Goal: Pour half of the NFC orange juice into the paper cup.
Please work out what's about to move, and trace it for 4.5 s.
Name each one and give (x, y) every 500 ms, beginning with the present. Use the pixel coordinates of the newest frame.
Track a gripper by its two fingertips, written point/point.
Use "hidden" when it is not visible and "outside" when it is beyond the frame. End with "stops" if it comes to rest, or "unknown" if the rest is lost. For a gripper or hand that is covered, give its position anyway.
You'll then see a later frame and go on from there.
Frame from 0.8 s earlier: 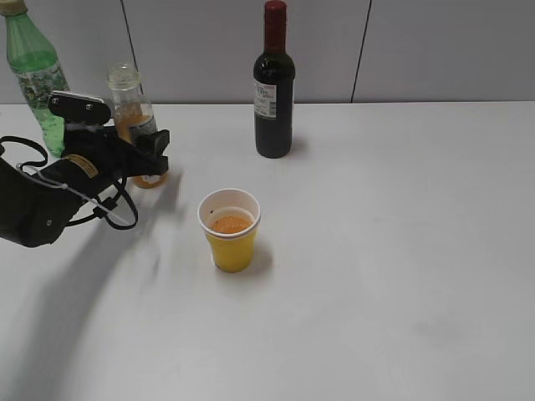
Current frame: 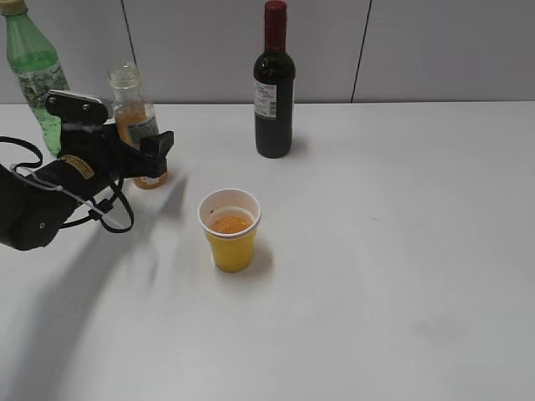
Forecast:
robot's left gripper: (129, 130)/(168, 138) (97, 137)/(139, 147) (33, 108)/(82, 117) outside/(45, 100) outside/(10, 127) outside outside outside stops

